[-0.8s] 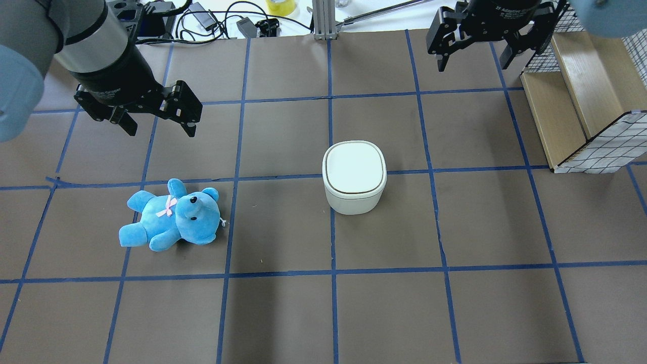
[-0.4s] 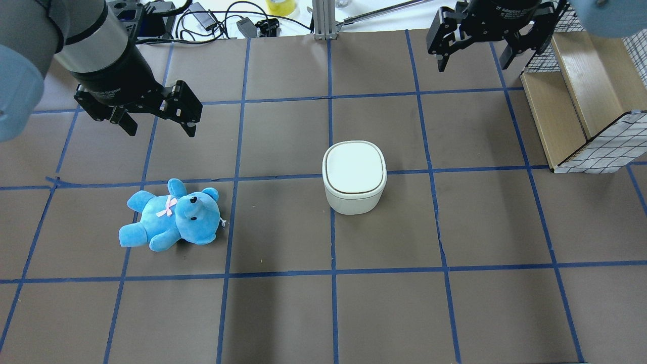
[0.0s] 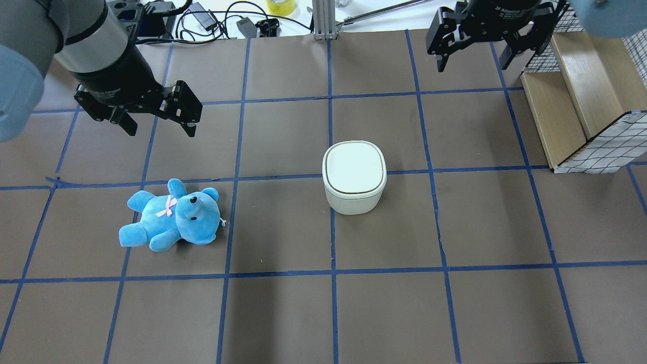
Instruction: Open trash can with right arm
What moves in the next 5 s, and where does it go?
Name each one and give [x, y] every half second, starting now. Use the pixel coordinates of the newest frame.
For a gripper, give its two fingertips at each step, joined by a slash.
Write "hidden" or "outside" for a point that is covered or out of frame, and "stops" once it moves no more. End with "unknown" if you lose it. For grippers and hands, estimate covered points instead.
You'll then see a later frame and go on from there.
robot's right gripper: [443, 67]/[500, 66] [443, 68]/[501, 66] [444, 69]/[502, 68] [435, 76]/[483, 76] [395, 110]/[399, 111] [377, 154]/[377, 154] [374, 168]/[374, 168] [368, 150]/[386, 151] [387, 96]/[439, 97] [405, 85]/[459, 85] [405, 85]/[459, 86]

